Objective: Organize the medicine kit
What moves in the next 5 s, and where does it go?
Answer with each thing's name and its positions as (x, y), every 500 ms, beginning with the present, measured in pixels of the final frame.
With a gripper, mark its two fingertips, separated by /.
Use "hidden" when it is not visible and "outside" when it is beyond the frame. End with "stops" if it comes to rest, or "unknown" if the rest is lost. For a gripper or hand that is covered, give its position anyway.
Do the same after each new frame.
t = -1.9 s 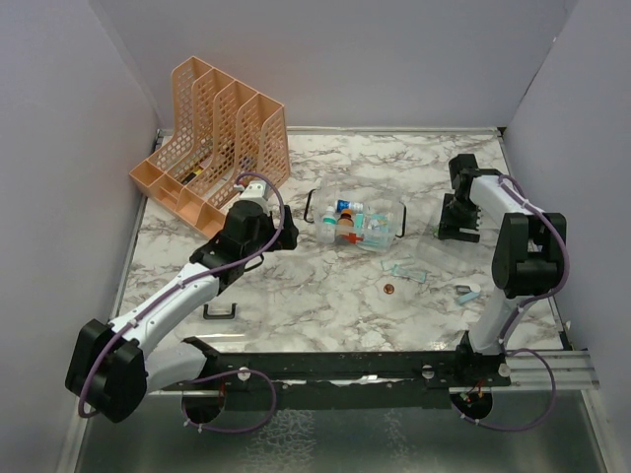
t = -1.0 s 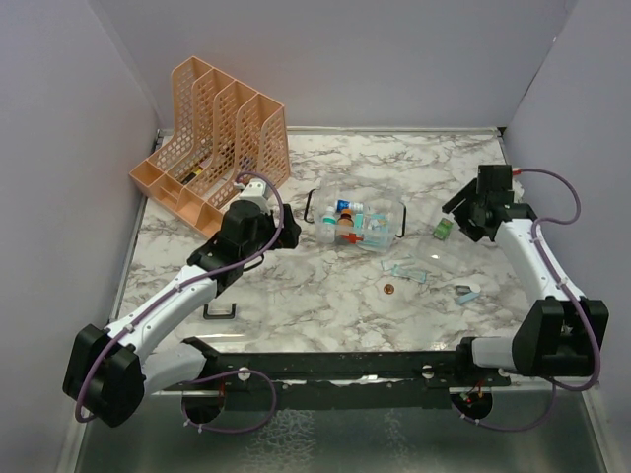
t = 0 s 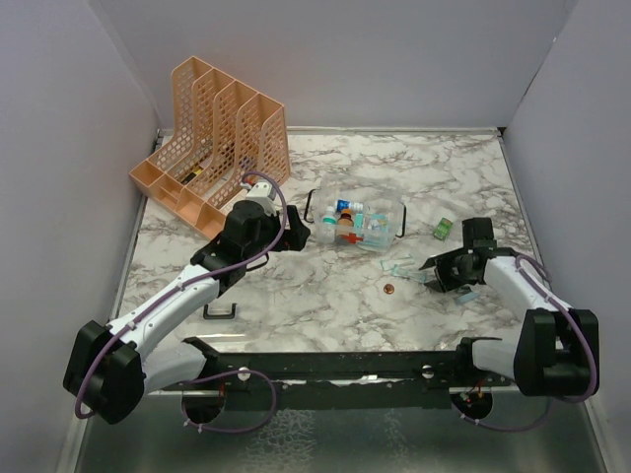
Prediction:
teal bandage packet: (410, 274) (410, 274) (410, 274) (411, 275) (423, 266) (438, 255) (439, 257) (436, 255) stops
robot's right gripper: (422, 270)/(427, 283) (416, 264)/(419, 275) (417, 268)/(420, 278) (418, 274)/(419, 276) (432, 255)/(432, 257) (452, 253)/(452, 255) (449, 257)/(449, 259) (444, 255)/(444, 256) (443, 250)/(443, 252) (446, 236)/(447, 252) (426, 240)/(433, 251)

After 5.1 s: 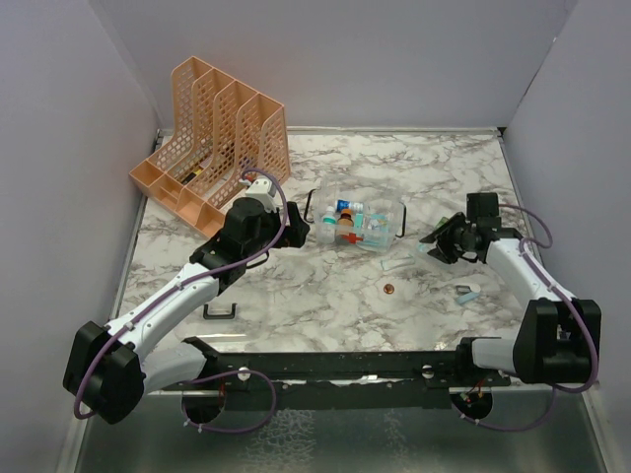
teal bandage packet: (398, 263) (398, 263) (398, 263) (398, 263) (396, 262) (396, 262) (396, 262) (396, 262) (409, 256) (435, 249) (436, 249)
robot's right gripper: (423, 241)/(430, 251) (410, 248)/(415, 257) (409, 255)/(413, 263) (408, 254)/(411, 262) (409, 258)/(410, 259) (410, 249)/(414, 260) (406, 247)/(410, 258) (409, 256)/(409, 257) (426, 247)/(426, 248) (457, 247)/(457, 248) (458, 239)/(457, 240)

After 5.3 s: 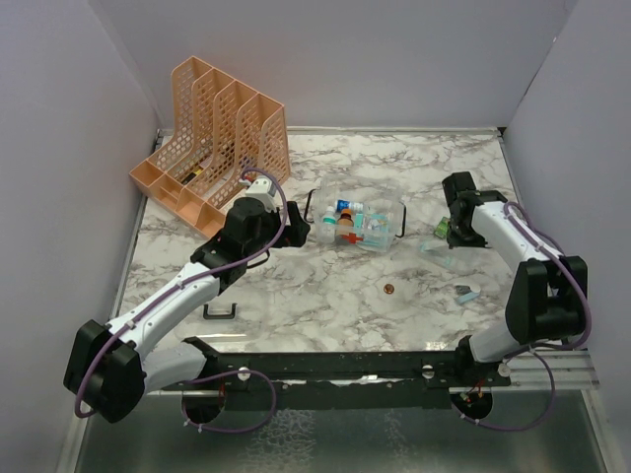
small round red tin: (388, 289) (388, 289) (388, 289) (388, 289) (388, 289) (388, 289) (388, 289) (396, 290) (402, 291) (420, 283) (448, 266)
robot's right gripper: (457, 241)/(457, 242) (456, 248)/(455, 254) (451, 232)/(457, 246) (428, 241)/(440, 249) (393, 280)/(409, 286) (385, 286)/(400, 294) (384, 283)/(396, 290) (397, 287)/(406, 292) (400, 289)/(408, 293) (413, 267)/(420, 271) (469, 247)/(475, 253)

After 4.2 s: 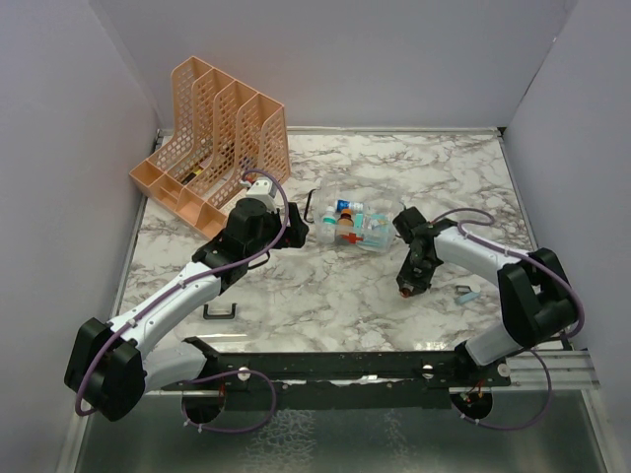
small round red tin: (405, 292) (433, 275) (461, 258) (476, 247) (471, 247) (469, 250) (468, 252) (468, 252) (468, 252) (469, 251) (471, 247)
robot's right gripper: (404, 288)/(413, 292) (436, 251)/(443, 256) (479, 246)/(484, 253) (476, 244)/(482, 249) (472, 244)/(478, 250) (470, 242)/(480, 251) (473, 227)/(484, 235) (448, 232)/(460, 238) (449, 241)/(456, 245) stops

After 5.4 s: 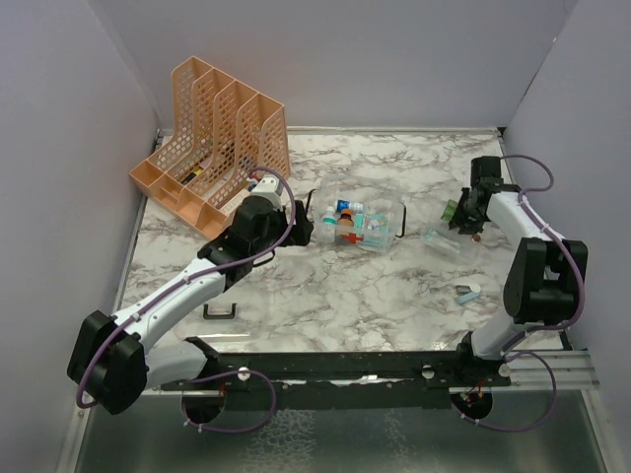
teal bandage packet: (443, 239) (454, 217) (439, 200) (405, 193) (393, 202) (383, 204) (385, 208) (389, 214) stops
teal bandage packet: (443, 242) (454, 220) (439, 203) (407, 195) (395, 203) (385, 205) (386, 209) (391, 215) stops
small round red tin: (476, 237) (488, 211) hidden hidden hidden hidden hidden hidden hidden hidden hidden
clear plastic insert tray: (458, 223) (467, 197) (447, 169) (394, 161) (369, 179) (358, 190) (359, 199) (361, 205) stops
small green box: (451, 211) (457, 186) (432, 164) (380, 169) (359, 191) (348, 198) (349, 206) (354, 216) stops
robot's left gripper: (280, 223)/(312, 225) (277, 214)/(311, 215) (266, 201)/(300, 197) (266, 207)/(298, 200) (264, 198)/(296, 190) (273, 197)/(301, 187) (284, 203)/(308, 193) (290, 205)/(313, 195) (291, 205)/(314, 196) stops
robot's right gripper: (454, 228)/(460, 231) (462, 204)/(469, 206) (439, 181)/(446, 181) (394, 175)/(400, 172) (373, 190)/(376, 185) (361, 194)/(363, 189) (362, 199)/(363, 193) (367, 208)/(368, 202) (368, 213)/(368, 207) (367, 213)/(369, 206) (369, 198)/(374, 185)

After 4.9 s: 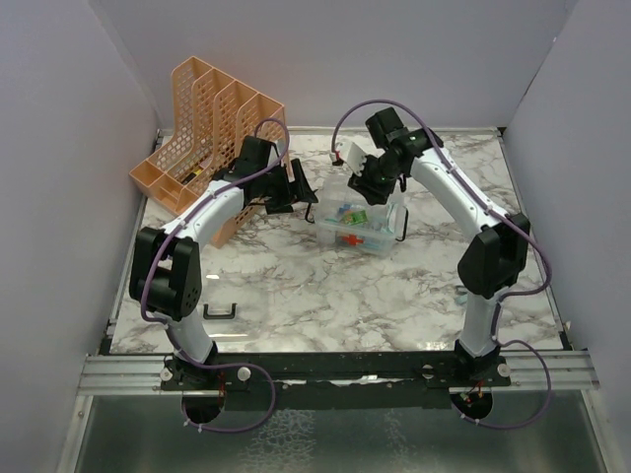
clear lid with black handle: (221, 307) (221, 307) (221, 307) (221, 307) (221, 307) (231, 302) (238, 299) (238, 299) (239, 299) (256, 301) (264, 303)
robot's left gripper: (293, 208)/(316, 199) (282, 200)/(307, 195) (246, 234)/(279, 226) (241, 274)/(271, 259) (250, 282)/(274, 267) (271, 277)/(291, 266) (271, 267)/(296, 258) (226, 287)/(257, 269) (187, 277)/(217, 257) (214, 285)/(238, 265) (228, 279)/(250, 260)
robot's right gripper: (368, 203)/(372, 190) (374, 182)/(385, 172) (373, 189)/(385, 186) (369, 216)/(379, 216) (361, 237)/(370, 236) (355, 238)/(364, 237) (350, 244)/(358, 242) (329, 255)/(340, 251) (305, 273)/(319, 267) (304, 272)/(317, 267) (270, 318)/(283, 299)

